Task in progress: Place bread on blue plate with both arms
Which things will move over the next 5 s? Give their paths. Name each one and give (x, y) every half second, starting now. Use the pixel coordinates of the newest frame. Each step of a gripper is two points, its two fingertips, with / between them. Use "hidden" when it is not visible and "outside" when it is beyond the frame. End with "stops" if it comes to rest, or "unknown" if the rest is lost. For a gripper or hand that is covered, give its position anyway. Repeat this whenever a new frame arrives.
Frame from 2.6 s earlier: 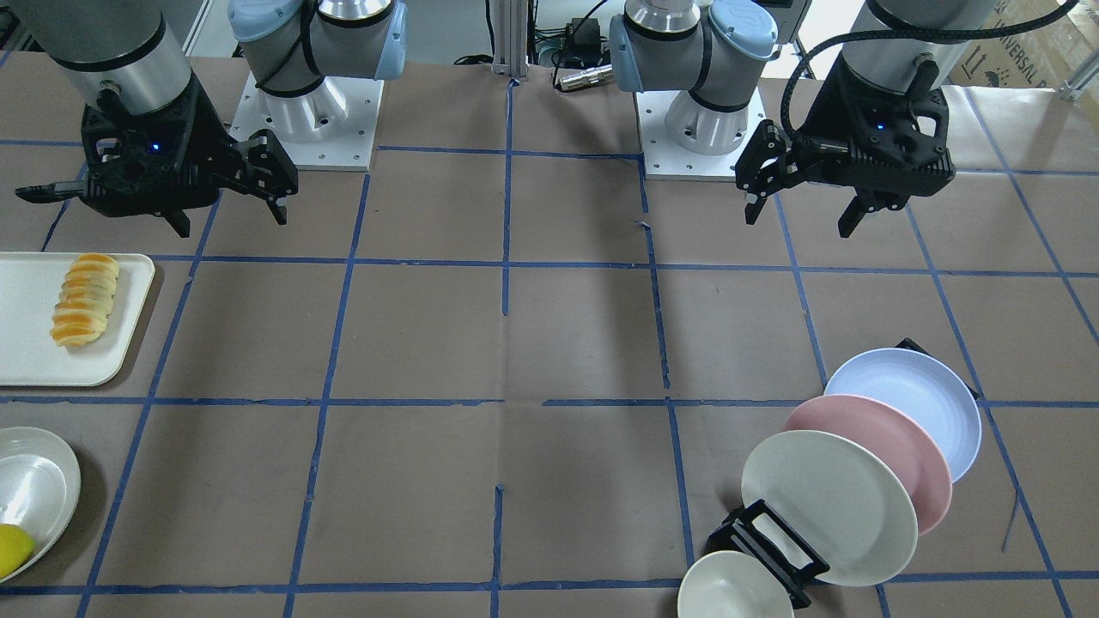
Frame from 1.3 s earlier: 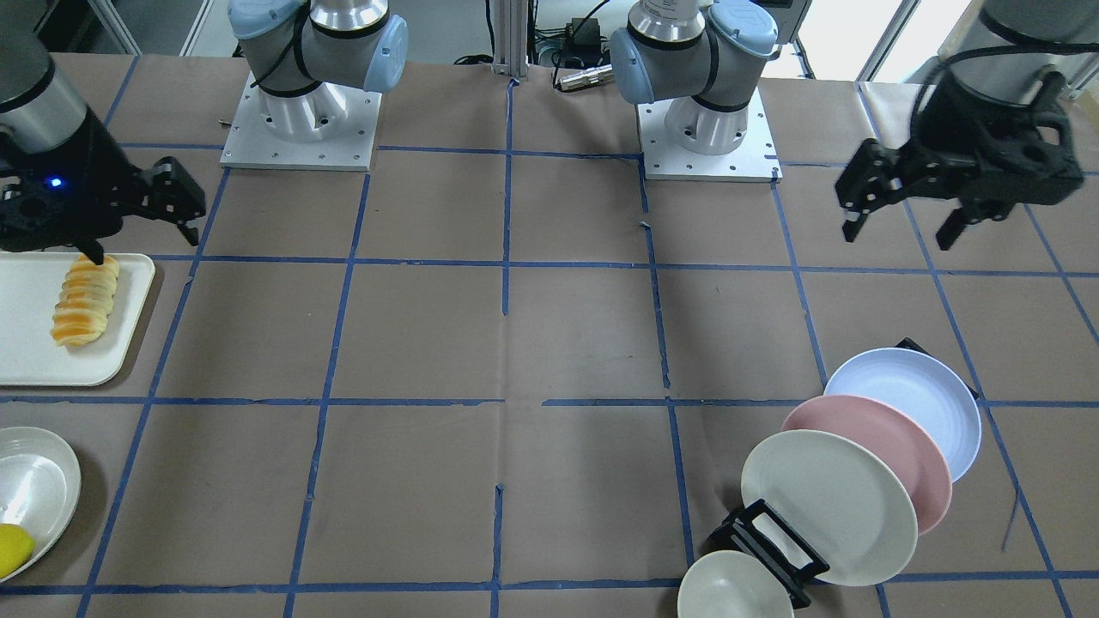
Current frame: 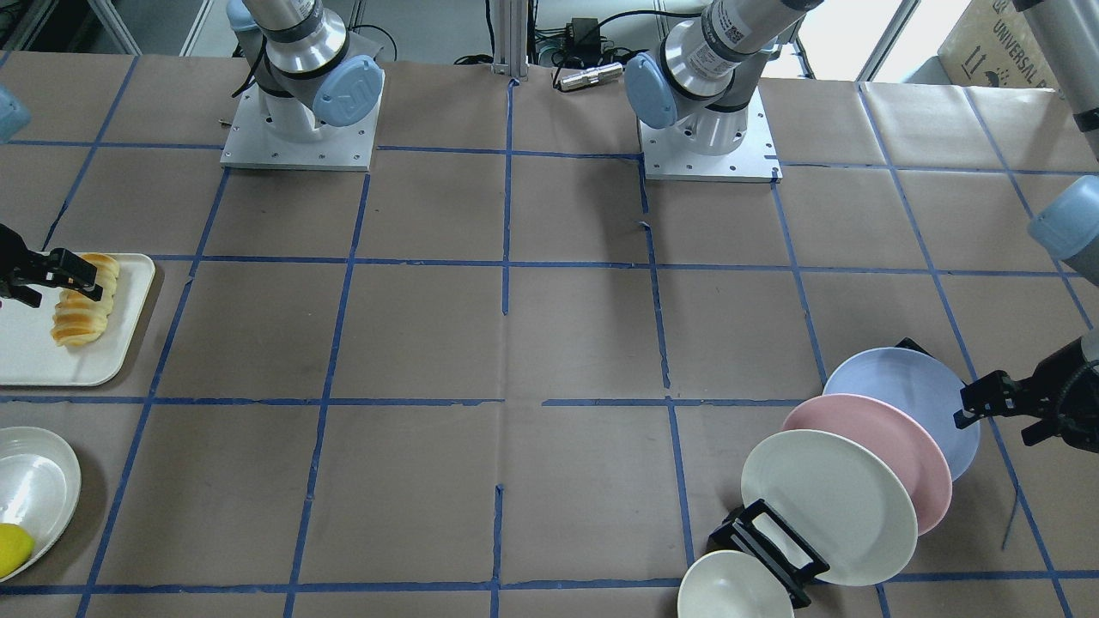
golden bread loaf: (84, 299) (86, 299) (87, 299) (66, 291) (35, 281) (33, 259) (116, 213) (169, 208) (222, 202) (239, 201) (267, 219)
light blue plate: (903, 419) (903, 419) (903, 419) (910, 397) (920, 367) (908, 321) (815, 253) (700, 256) (584, 258) (532, 277) (524, 305)
robot's left gripper: (1020, 438)/(958, 423) (1010, 472)/(951, 456) (967, 476)/(940, 468) (965, 473)/(959, 472) (998, 436)/(994, 435) (997, 331)/(993, 330) (896, 262)/(892, 262) (751, 243)/(747, 243) (647, 254)/(644, 254) (608, 275)/(605, 275) (598, 292)/(573, 293)
robot's right gripper: (96, 293)/(39, 299) (111, 290)/(56, 294) (114, 292)/(61, 296) (99, 299)/(83, 300) (46, 297)/(36, 298) (34, 251)/(21, 252) (167, 205)/(154, 206) (224, 201)/(211, 202) (250, 196)/(239, 196) stops

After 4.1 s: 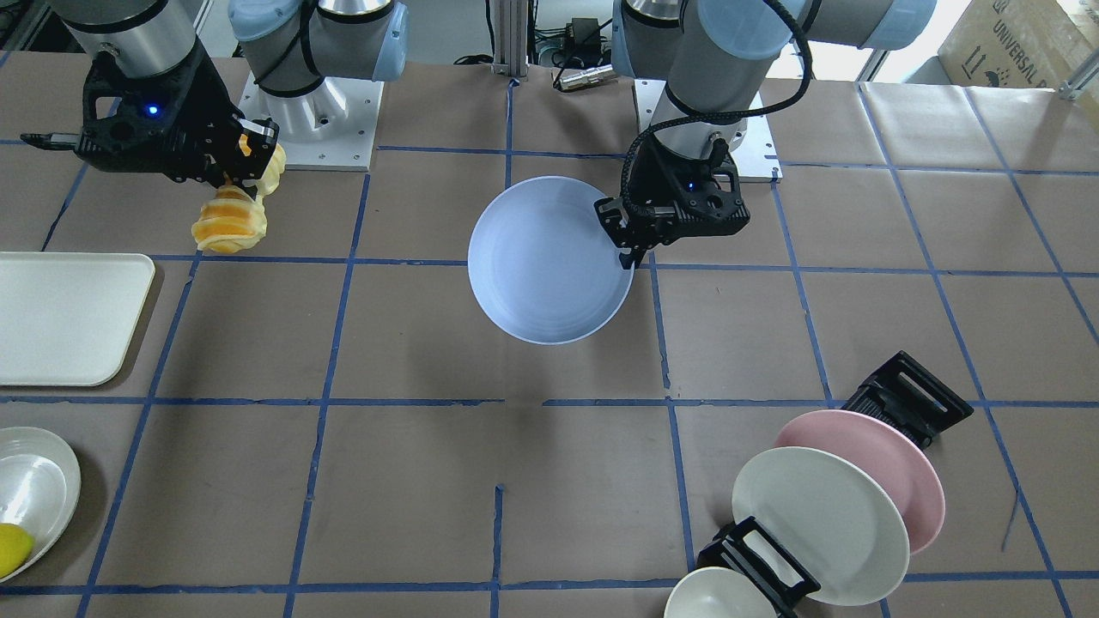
golden bread loaf: (237, 201) (240, 201) (280, 229) (326, 261) (404, 294) (486, 326) (519, 343) (514, 348) stops
light blue plate: (551, 259) (524, 285) (525, 313) (531, 343) stops
robot's left gripper: (632, 262)/(628, 262) (601, 281)/(598, 281) (604, 292)/(564, 293) (687, 302)/(614, 288) (815, 288)/(736, 272) (902, 263)/(823, 248) (882, 253)/(805, 236) (876, 252)/(800, 235) (870, 249)/(793, 232) (844, 257)/(769, 236) (865, 266)/(787, 248)
robot's right gripper: (251, 196)/(239, 196) (252, 196)/(241, 196) (258, 203)/(246, 203) (336, 254)/(325, 255) (461, 289)/(452, 289) (519, 326)/(510, 327) (533, 335)/(515, 335) (556, 334)/(494, 336) (483, 355)/(410, 362) (359, 303)/(279, 308) (320, 200)/(239, 205)

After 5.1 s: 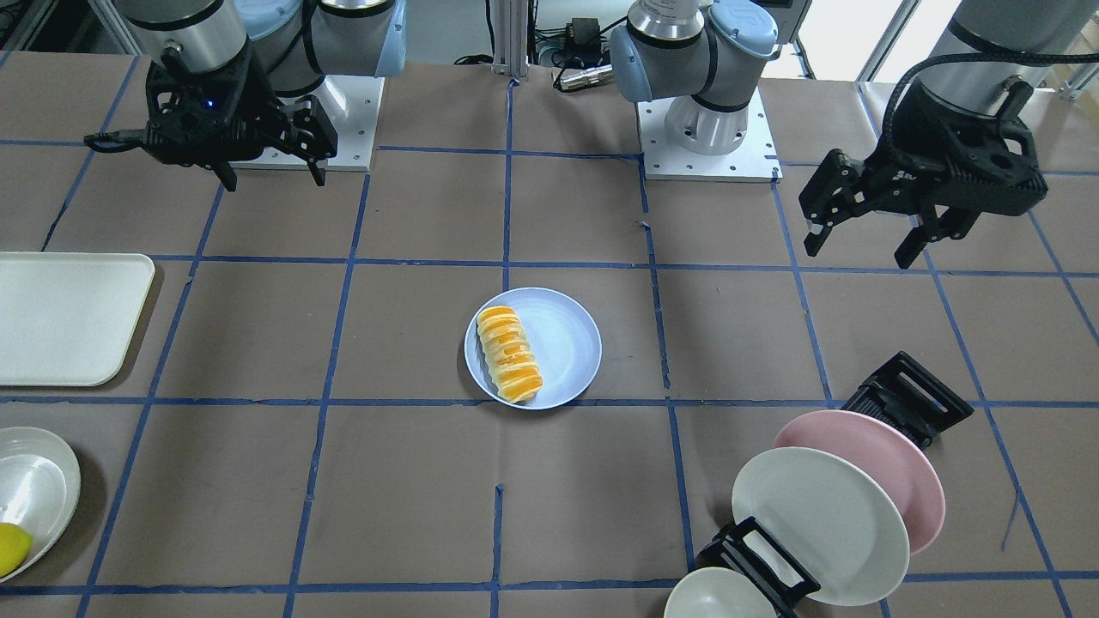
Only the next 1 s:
robot's left gripper: (891, 263)/(809, 251) (884, 248)/(801, 246) (780, 251)/(699, 248)
robot's right gripper: (319, 180)/(238, 184) (318, 156)/(236, 161) (319, 174)/(236, 179)

